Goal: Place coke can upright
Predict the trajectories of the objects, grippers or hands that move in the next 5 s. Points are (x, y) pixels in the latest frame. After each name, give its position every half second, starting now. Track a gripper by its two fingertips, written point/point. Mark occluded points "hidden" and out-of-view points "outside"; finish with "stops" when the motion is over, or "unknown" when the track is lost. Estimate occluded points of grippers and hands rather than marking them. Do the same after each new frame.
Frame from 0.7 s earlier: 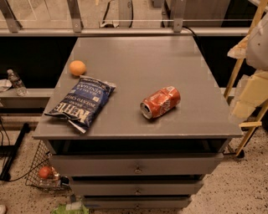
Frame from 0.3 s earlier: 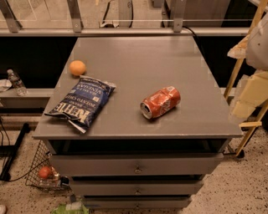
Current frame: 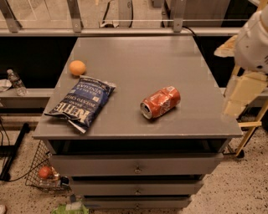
red Coca-Cola can: (160, 103) (160, 103) (160, 103) (160, 103) (160, 103) (161, 103) (161, 103) (161, 92) (160, 79) (166, 73) (170, 74)
robot gripper: (225, 119)/(215, 53) (198, 113)/(173, 56) (183, 113)/(150, 64) (178, 115)/(142, 75) (179, 118)/(144, 83) (177, 118)/(148, 89) (170, 112)/(152, 92) (169, 104)/(154, 83) (165, 92)/(156, 76) (165, 85)/(162, 70) (166, 85)/(165, 73)

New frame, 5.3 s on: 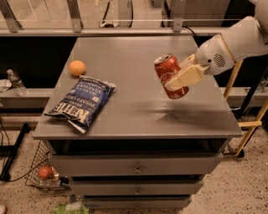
red Coca-Cola can: (171, 76) (173, 82) (172, 86) (171, 90) stops
robot gripper: (166, 87)/(167, 75) (167, 93)/(168, 80) (166, 97)/(167, 84) (164, 100)/(166, 87) (163, 102)/(165, 88) (163, 102)/(166, 88) (163, 102)/(166, 88) (162, 103)/(166, 89) (162, 103)/(166, 89) (162, 112)/(169, 82) (169, 111)/(184, 73)

